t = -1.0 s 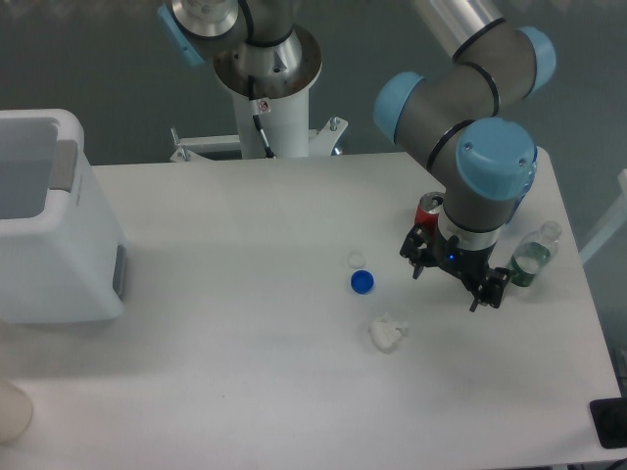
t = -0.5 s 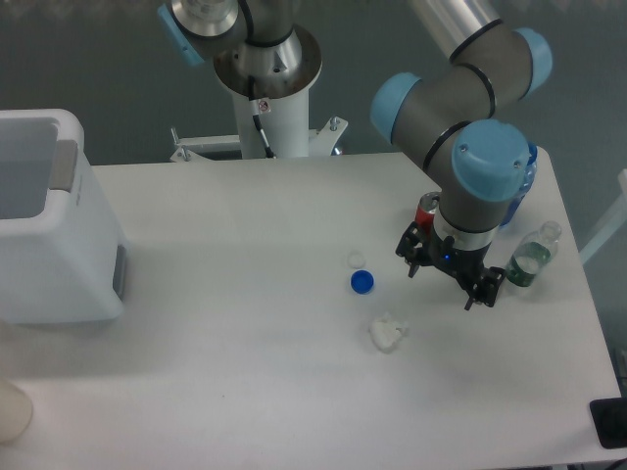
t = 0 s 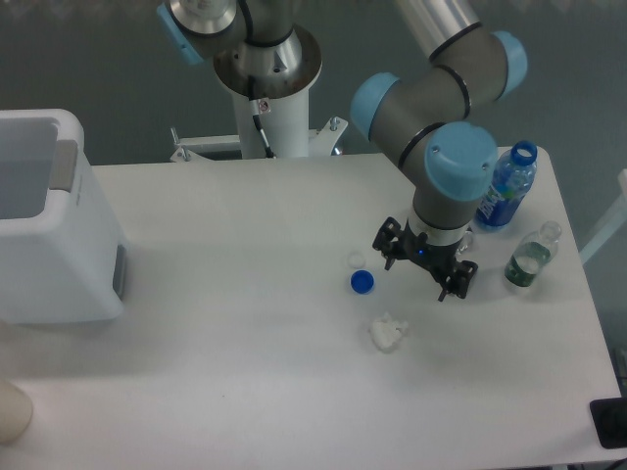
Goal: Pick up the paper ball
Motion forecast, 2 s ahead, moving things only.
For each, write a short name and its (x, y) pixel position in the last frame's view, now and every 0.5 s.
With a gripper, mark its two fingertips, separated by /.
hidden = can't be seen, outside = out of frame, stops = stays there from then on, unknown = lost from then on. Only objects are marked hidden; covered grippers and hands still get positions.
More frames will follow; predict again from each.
gripper: (440, 292)/(391, 264) (415, 328)/(367, 303) (408, 334)/(365, 310) (401, 335)/(367, 316) (389, 329)/(386, 327)

